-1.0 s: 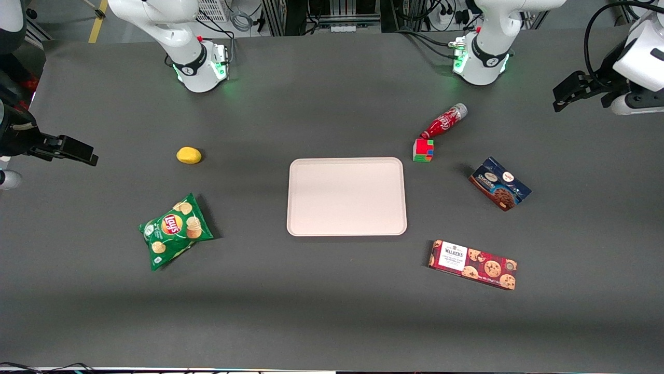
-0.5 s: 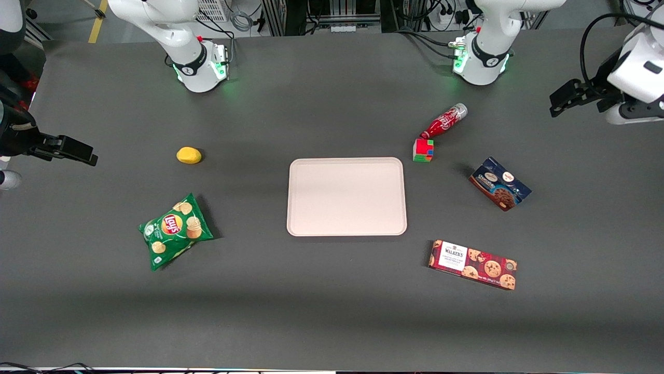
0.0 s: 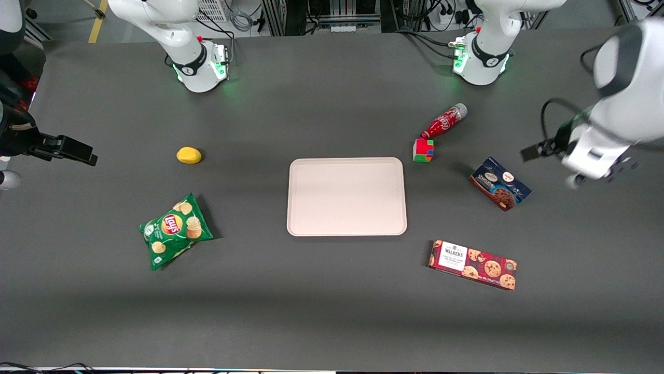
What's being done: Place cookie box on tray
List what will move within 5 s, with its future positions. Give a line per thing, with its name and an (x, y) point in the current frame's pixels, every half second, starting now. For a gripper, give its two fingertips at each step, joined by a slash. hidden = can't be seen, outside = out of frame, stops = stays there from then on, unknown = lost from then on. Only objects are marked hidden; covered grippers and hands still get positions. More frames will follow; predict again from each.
blue cookie box: (500, 184) (500, 184) (500, 184) (499, 187) (520, 182) (475, 175) (407, 187) (396, 197) (391, 201) stops
right gripper: (524, 159)/(522, 152) (505, 184)/(502, 173) (501, 188)/(494, 179) (503, 187)/(495, 181) (524, 182)/(518, 175) (479, 168)/(468, 163) (412, 181)/(401, 179) (401, 193)/(389, 191) (398, 196)/(382, 195) (420, 188)/(409, 183) (526, 130)/(522, 118)

